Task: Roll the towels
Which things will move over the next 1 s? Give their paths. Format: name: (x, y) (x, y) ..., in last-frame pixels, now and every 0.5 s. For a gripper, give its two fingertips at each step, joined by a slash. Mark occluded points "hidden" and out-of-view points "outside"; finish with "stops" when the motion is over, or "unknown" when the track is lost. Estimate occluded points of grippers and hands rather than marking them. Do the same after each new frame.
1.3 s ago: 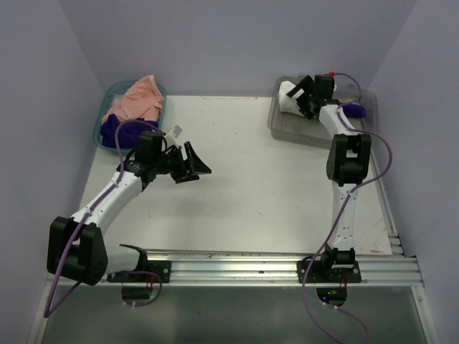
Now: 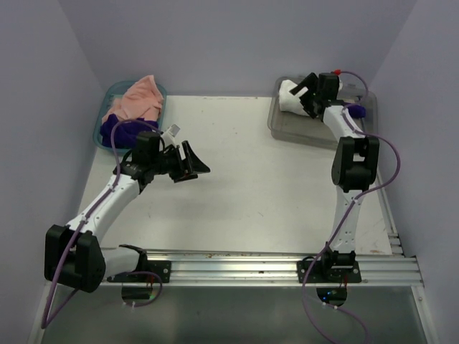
robot's right gripper: (291, 92)/(304, 108) (295, 86)/(314, 99) (284, 124)/(312, 126)

